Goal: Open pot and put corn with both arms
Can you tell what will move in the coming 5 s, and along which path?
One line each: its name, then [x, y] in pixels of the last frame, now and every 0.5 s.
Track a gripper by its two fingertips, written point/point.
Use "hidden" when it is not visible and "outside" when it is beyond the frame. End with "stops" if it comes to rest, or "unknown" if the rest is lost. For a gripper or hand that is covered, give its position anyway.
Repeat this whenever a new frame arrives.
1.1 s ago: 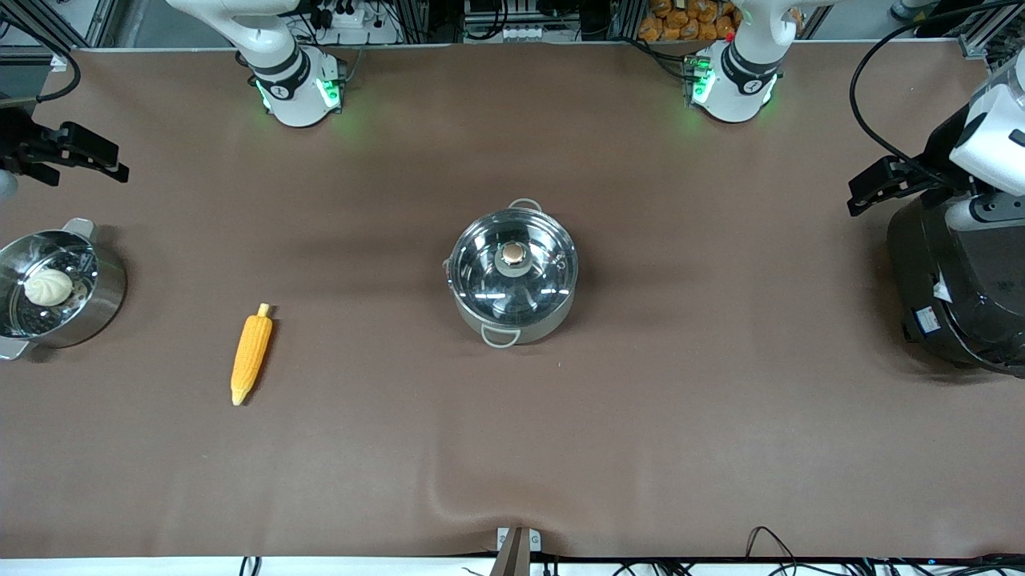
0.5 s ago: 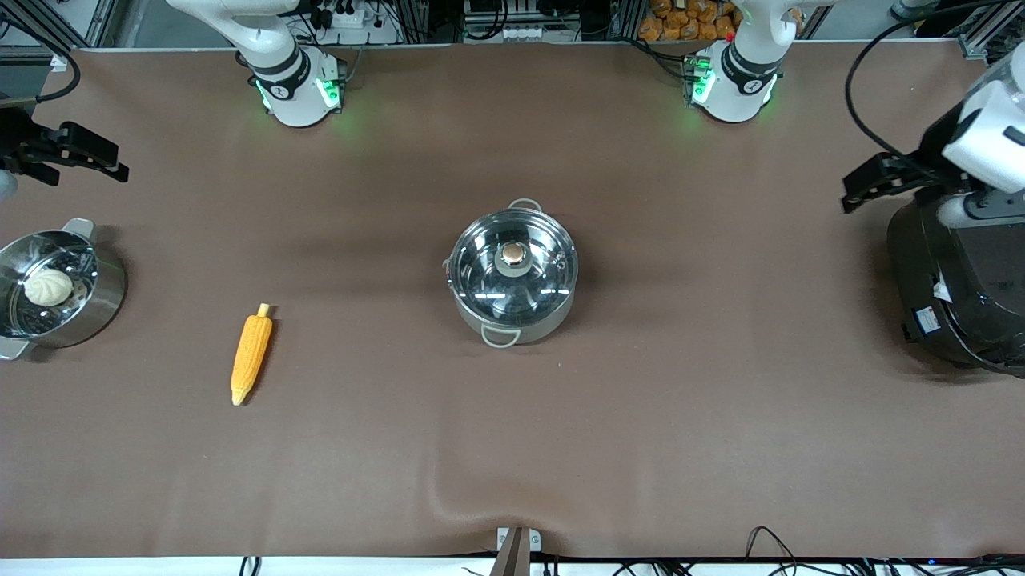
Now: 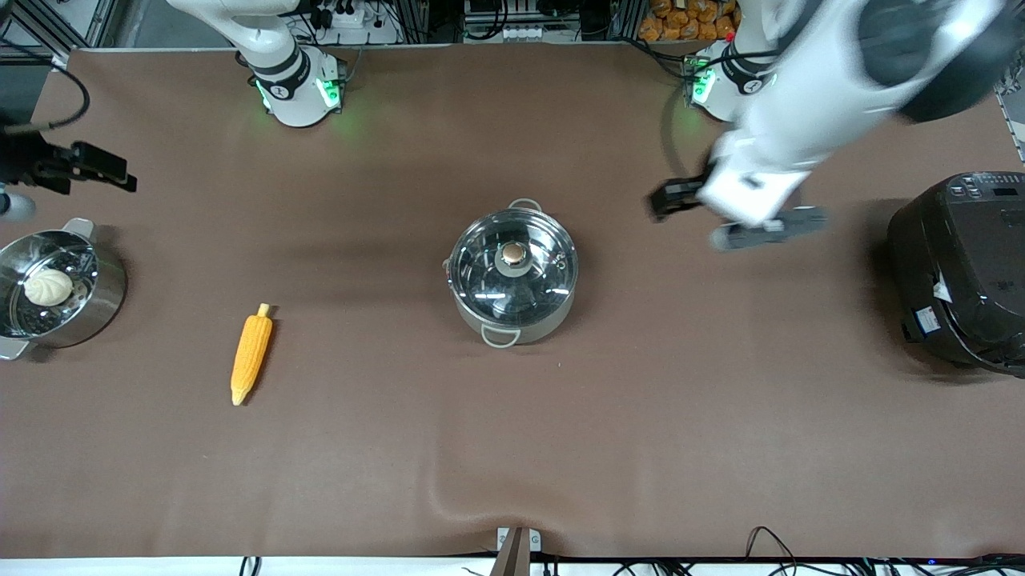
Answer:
yellow corn cob: [251, 354] [251, 354] [251, 354] [251, 354] [251, 354] [251, 354] [256, 349] [305, 323] [438, 282] [494, 254] [509, 260]
glass pot lid with knob: [512, 264] [512, 264] [512, 264] [512, 264] [512, 264] [512, 264] [586, 256] [723, 269] [772, 302] [748, 307] [742, 311]
robot's left gripper: [659, 218]/[716, 206] [542, 249]/[590, 227] [507, 262]/[551, 240] [499, 265]/[542, 244] [500, 265]/[534, 249] [503, 265]/[525, 253] [565, 240]/[591, 227] [725, 262]/[754, 252] [771, 305]/[795, 296] [745, 304]/[766, 296] [741, 311]/[761, 303]
robot's right gripper: [74, 189]/[135, 187] [146, 246]/[196, 245] [203, 294]/[249, 291] [223, 334]/[265, 332] [222, 347]/[262, 348] [234, 347]/[272, 351] [248, 347]/[266, 348] [297, 318]/[300, 317] [441, 267]/[442, 266] [486, 262]/[487, 261] [500, 272]/[502, 271]

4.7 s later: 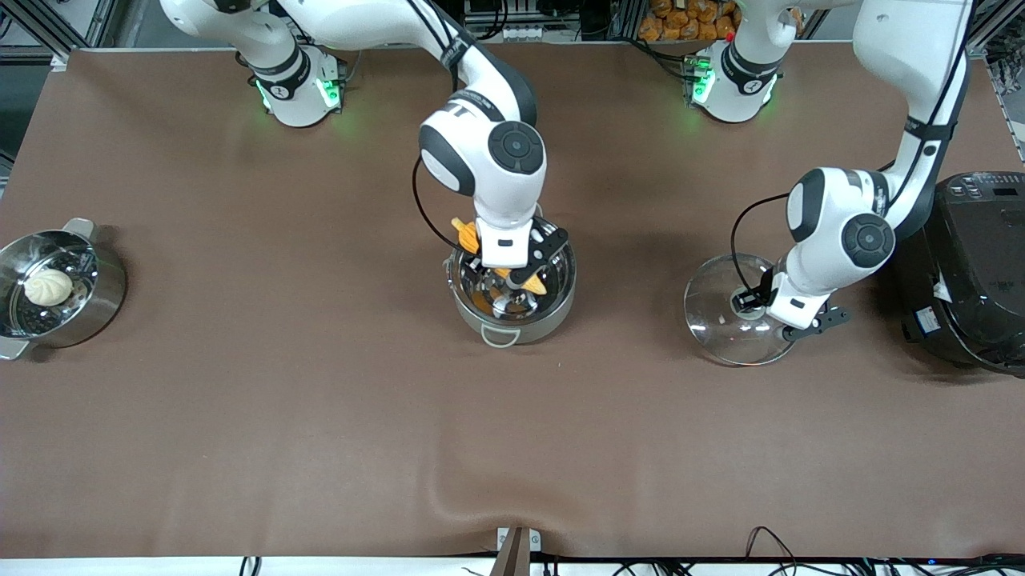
yellow corn cob: [500, 258] [514, 261] [516, 262] [513, 266] [511, 269] stops
robot's left gripper: [741, 308]/[762, 300] [741, 311]/[761, 303] [755, 328]/[794, 312] [840, 306]/[888, 286] [880, 260]/[942, 247] [870, 237]/[934, 227] [863, 220]/[929, 211] [870, 205]/[937, 195] [864, 206]/[932, 196] [857, 204]/[925, 196] [856, 204]/[924, 195]
robot's right gripper: [490, 267]/[491, 266] [503, 270]/[505, 269] [505, 272]/[507, 270] [502, 275]/[508, 269] [491, 282]/[520, 259] [470, 276]/[510, 255] [342, 297]/[395, 287] [213, 302]/[271, 295] [130, 243]/[191, 241] [74, 210]/[137, 209] [52, 192]/[115, 194]

